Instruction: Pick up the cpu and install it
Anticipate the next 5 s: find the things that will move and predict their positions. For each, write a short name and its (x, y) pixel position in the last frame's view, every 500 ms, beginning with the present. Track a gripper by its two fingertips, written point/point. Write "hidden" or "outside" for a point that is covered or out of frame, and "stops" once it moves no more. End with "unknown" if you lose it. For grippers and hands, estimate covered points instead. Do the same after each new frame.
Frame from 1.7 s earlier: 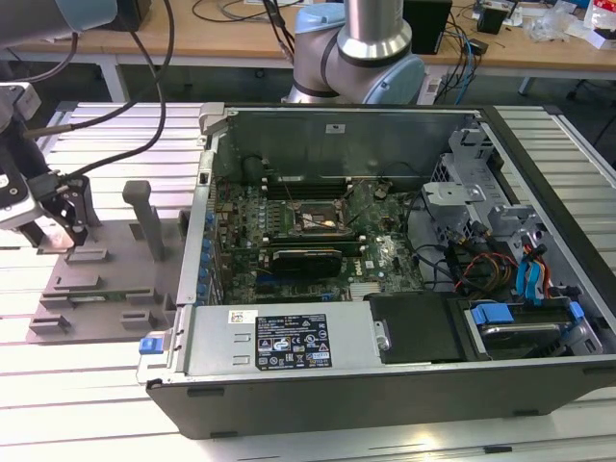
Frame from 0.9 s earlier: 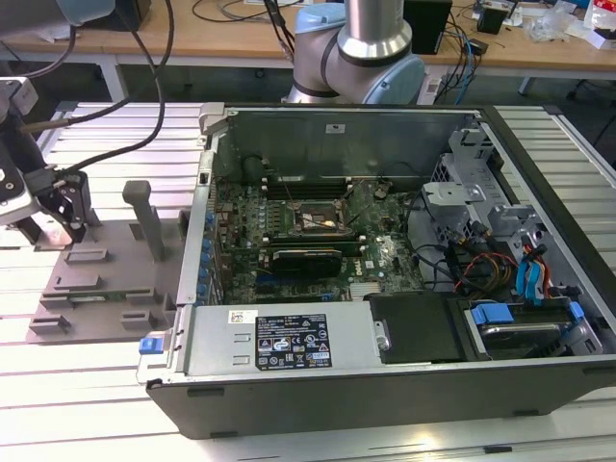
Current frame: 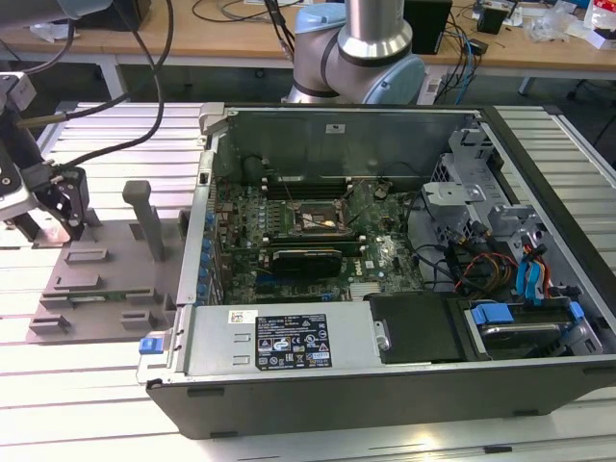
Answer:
square silver CPU: (51, 235) (50, 233) (49, 231) (46, 227) (44, 225) (41, 221) (38, 218) (35, 214) (33, 210) (31, 208) (28, 204)
gripper: (81, 237)/(45, 239) (80, 235)/(43, 237) (78, 233)/(42, 235) (76, 230)/(39, 232) (74, 227)/(37, 229) (72, 224)/(35, 226) (70, 220)/(31, 222) (67, 216)/(28, 218) (65, 214)/(26, 216) (64, 212)/(25, 214) (62, 209)/(22, 210)

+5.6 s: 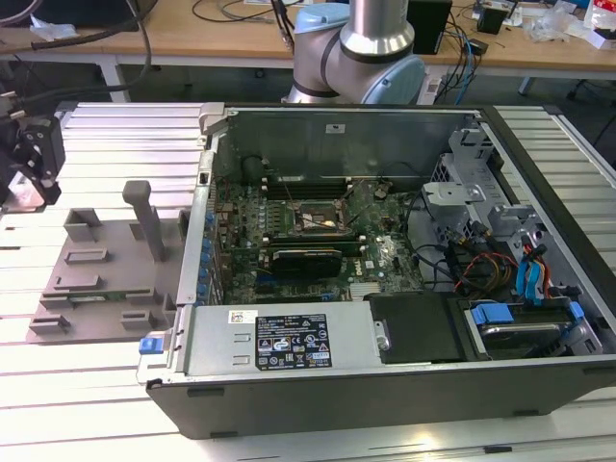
square silver CPU: (23, 197) (20, 193) (16, 188) (13, 183) (9, 178) (4, 172) (3, 167) (4, 167) (13, 167) (24, 167) (33, 167)
gripper: (58, 203)/(17, 205) (55, 199)/(14, 201) (52, 195)/(10, 196) (48, 189)/(6, 191) (46, 185)/(3, 187) (41, 178)/outside (38, 173)/outside (40, 173)/outside (51, 173)/(7, 175) (60, 173)/(16, 175) (68, 173)/(25, 175)

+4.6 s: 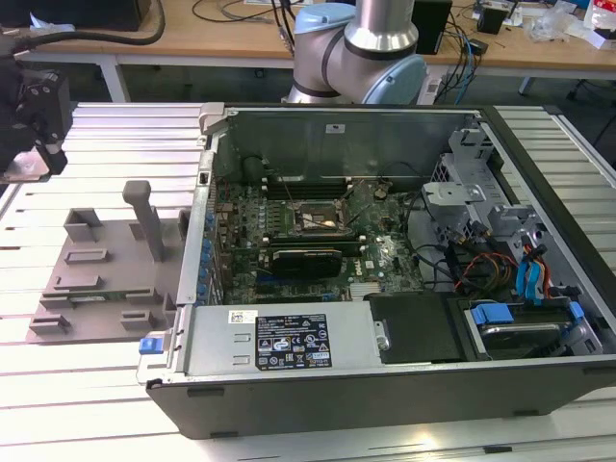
square silver CPU: (26, 167) (35, 167) (44, 167) (52, 167) (61, 167) (71, 167) (82, 167) (90, 167) (103, 167) (114, 167) (124, 166)
gripper: (63, 173)/(19, 175) (70, 173)/(26, 175) (78, 173)/(35, 175) (89, 173)/(45, 174) (96, 173)/(52, 174) (103, 172)/(60, 174) (113, 172)/(70, 174) (124, 172)/(81, 174) (135, 172)/(93, 174) (144, 172)/(101, 173) (154, 172)/(111, 173)

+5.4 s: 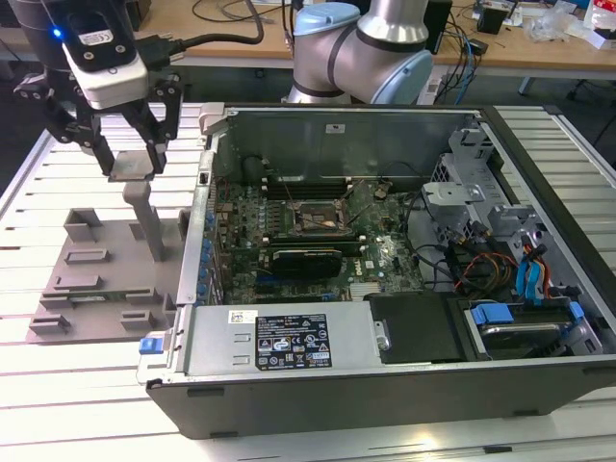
square silver CPU: (131, 166) (137, 166) (157, 165) (180, 165) (191, 165) (198, 165) (206, 165) (213, 165) (224, 165) (246, 165) (262, 167)
gripper: (162, 172)/(120, 173) (170, 171)/(128, 173) (186, 171)/(144, 173) (203, 171)/(162, 173) (218, 171)/(177, 172) (225, 171)/(184, 172) (231, 171)/(190, 172) (237, 171)/(196, 172) (246, 171)/(205, 172) (263, 171)/(223, 172) (280, 171)/(240, 173)

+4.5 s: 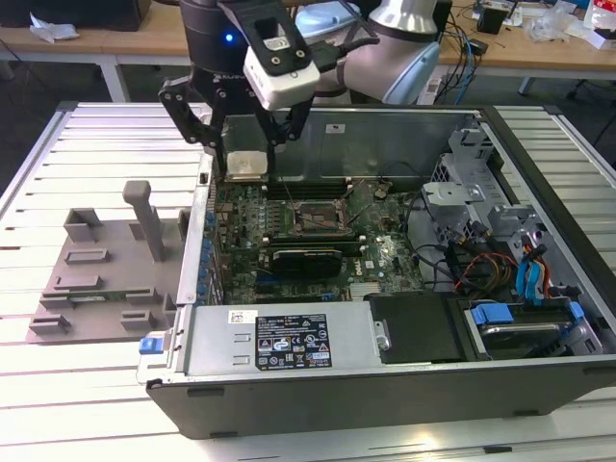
square silver CPU: (246, 165) (262, 167) (281, 169) (304, 170) (310, 167) (314, 165) (318, 164) (321, 162) (324, 161) (327, 160) (332, 160)
gripper: (263, 171)/(223, 172) (280, 171)/(240, 173) (313, 177)/(274, 178) (323, 176)/(285, 177) (328, 172)/(290, 173) (333, 170)/(296, 171) (337, 169)/(300, 171) (341, 170)/(304, 171) (343, 167)/(307, 168) (345, 163)/(310, 165) (348, 164)/(312, 165)

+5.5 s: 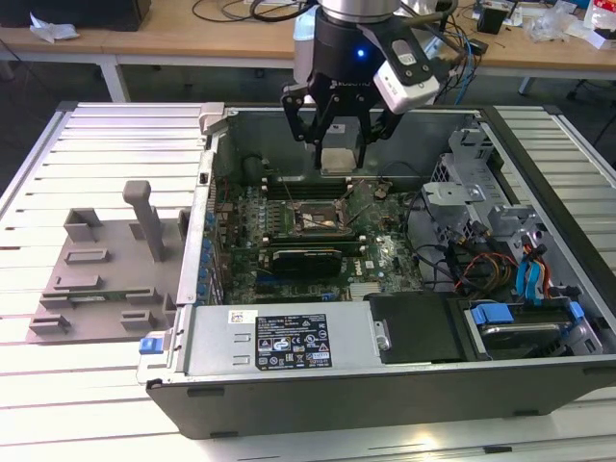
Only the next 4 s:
square silver CPU: (338, 161) (340, 161) (343, 162) (346, 164) (349, 165) (350, 167) (351, 168) (351, 171) (351, 173)
gripper: (353, 165)/(318, 166) (357, 166)/(322, 167) (359, 167)/(325, 168) (362, 168)/(328, 169) (364, 169)/(330, 170) (367, 170)/(332, 171) (368, 172)/(334, 173) (368, 174)/(334, 175) (367, 177)/(334, 178)

